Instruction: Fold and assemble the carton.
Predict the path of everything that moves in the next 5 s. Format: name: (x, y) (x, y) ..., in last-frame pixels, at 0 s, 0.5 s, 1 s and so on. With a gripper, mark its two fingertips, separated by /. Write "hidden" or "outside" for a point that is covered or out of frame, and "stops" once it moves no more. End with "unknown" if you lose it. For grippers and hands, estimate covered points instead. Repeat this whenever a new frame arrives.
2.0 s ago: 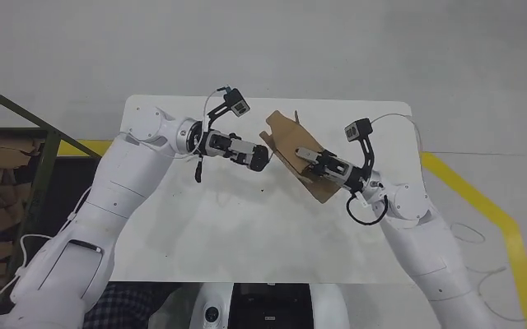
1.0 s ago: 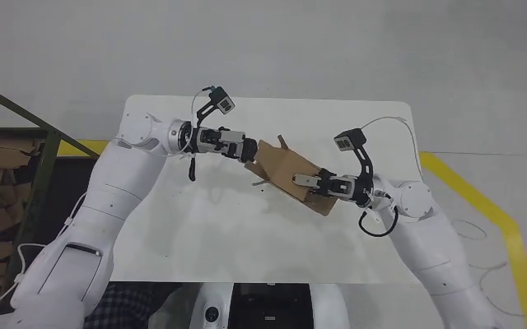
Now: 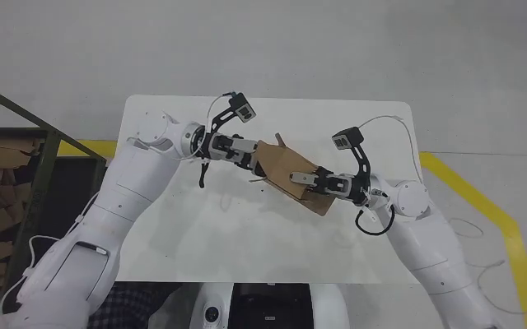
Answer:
brown cardboard carton: (293, 176) (293, 175) (302, 165) (306, 160) (295, 169) (288, 174) (289, 175) (287, 177) (282, 188) stops
robot's left gripper: (273, 167)/(255, 147) (275, 173)/(258, 154) (264, 161)/(243, 142) (262, 164)/(242, 145) (265, 162)/(245, 143) (269, 168)/(250, 151) (269, 169)/(249, 152) (260, 158)/(240, 140) (256, 143)/(237, 125) (260, 150)/(239, 132) (265, 162)/(246, 145)
robot's right gripper: (290, 176)/(290, 176) (290, 176)/(290, 176) (299, 164)/(299, 164) (308, 151)/(308, 151) (289, 169)/(289, 169) (284, 173)/(284, 173) (285, 172)/(285, 172) (286, 174)/(286, 174) (276, 191)/(276, 191) (275, 188)/(275, 188) (281, 179)/(281, 179)

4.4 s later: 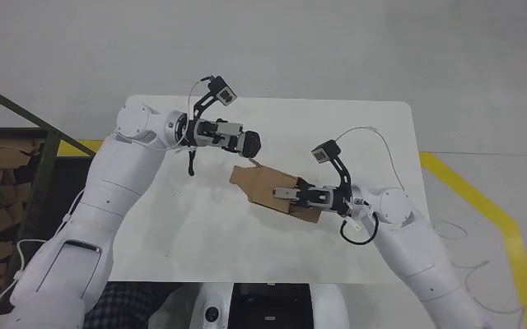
brown cardboard carton: (277, 191) (279, 188) (282, 184) (284, 181) (288, 177) (291, 174) stops
robot's left gripper: (260, 147)/(240, 129) (263, 160)/(244, 143) (267, 164)/(249, 148) (268, 164)/(249, 149) (257, 154)/(239, 138) (252, 156)/(246, 152) (254, 161)/(260, 162) (252, 167)/(261, 167) (253, 168)/(261, 166) (255, 167)/(264, 165) (253, 167)/(263, 162)
robot's right gripper: (273, 192)/(273, 192) (281, 179)/(281, 179) (281, 179)/(281, 179) (280, 179)/(280, 179) (285, 175)/(285, 175) (288, 172)/(287, 172) stops

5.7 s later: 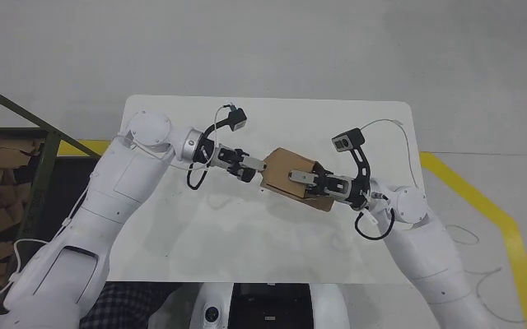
brown cardboard carton: (295, 178) (296, 182) (294, 183) (293, 183) (293, 183) (293, 186) (293, 188) (292, 190) (296, 189) (299, 193) (299, 196)
robot's left gripper: (255, 173)/(265, 167) (258, 178)/(270, 172) (262, 179)/(274, 175) (263, 180)/(275, 177) (261, 175)/(273, 171) (252, 174)/(262, 172) (255, 184)/(270, 191) (260, 184)/(277, 191) (252, 174)/(267, 176) (247, 162)/(256, 163) (245, 164)/(255, 165)
robot's right gripper: (289, 174)/(289, 174) (289, 177)/(288, 177) (287, 180)/(287, 180) (287, 179)/(286, 179) (288, 180)/(288, 180) (290, 189)/(289, 189) (289, 189)/(289, 189) (288, 188)/(287, 188) (291, 188)/(290, 188) (293, 196)/(293, 196) (294, 192)/(294, 192)

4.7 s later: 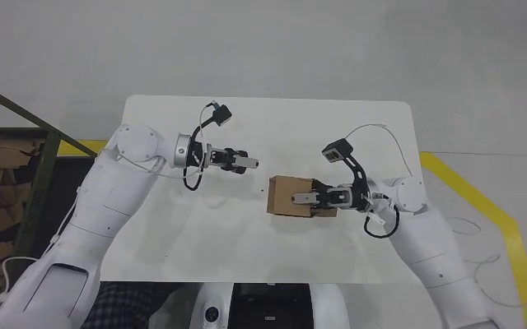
brown cardboard carton: (299, 197) (299, 195) (300, 194) (297, 192) (293, 189) (292, 185) (295, 180) (298, 175) stops
robot's left gripper: (248, 163)/(257, 164) (246, 167)/(255, 168) (247, 168)/(255, 169) (251, 175)/(259, 167) (252, 176)/(257, 170) (258, 178)/(265, 161) (251, 148)/(253, 155) (251, 136)/(250, 174) (251, 127)/(251, 170) (263, 137)/(267, 190) (263, 147)/(261, 202)
robot's right gripper: (292, 199)/(291, 199) (292, 195)/(292, 195) (291, 195)/(291, 195) (285, 194)/(285, 194) (290, 181)/(290, 181) (281, 184)/(281, 184) (289, 174)/(288, 175) (293, 168)/(292, 168) stops

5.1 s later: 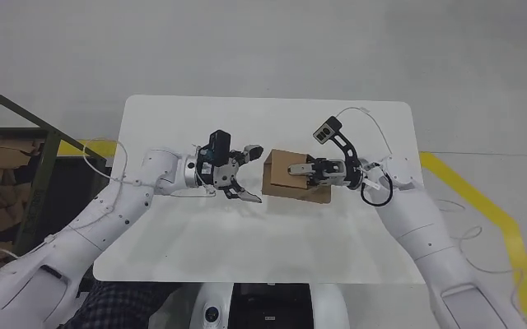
robot's left gripper: (263, 149)/(261, 203) (271, 150)/(267, 202) (274, 160)/(271, 200) (275, 162)/(272, 198) (273, 158)/(271, 193) (269, 155)/(268, 190) (270, 155)/(268, 192) (276, 159)/(273, 196) stops
robot's right gripper: (288, 170)/(288, 171) (284, 173)/(283, 173) (283, 172)/(283, 172) (284, 171)/(283, 172) (313, 157)/(286, 175) (326, 154)/(310, 164) (304, 165)/(304, 166) (290, 168)/(290, 168) (282, 168)/(282, 168) (289, 167)/(289, 167) (292, 167)/(292, 167)

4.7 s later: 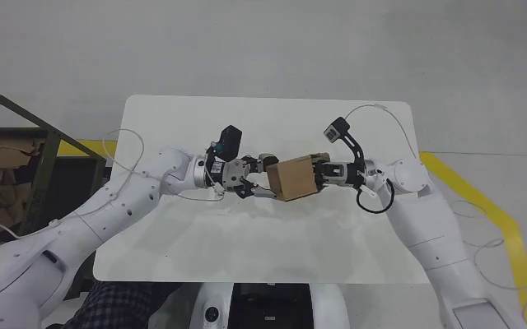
brown cardboard carton: (296, 177) (296, 179) (295, 182) (294, 185) (292, 190) stops
robot's left gripper: (278, 161)/(275, 199) (277, 160)/(274, 198) (275, 154)/(272, 191) (268, 149)/(268, 184) (258, 141)/(259, 183) (254, 146)/(255, 189) (255, 148)/(257, 196) (256, 152)/(256, 202) (255, 151)/(258, 200) (252, 150)/(258, 195) (259, 150)/(266, 193)
robot's right gripper: (289, 171)/(289, 171) (293, 169)/(293, 170) (287, 177)/(287, 178) (285, 180)/(285, 180) (284, 186)/(284, 187) (291, 181)/(291, 182) (294, 181)/(294, 181) (296, 181)/(296, 181) (296, 181)/(296, 181) (297, 184)/(297, 184) (297, 188)/(297, 188)

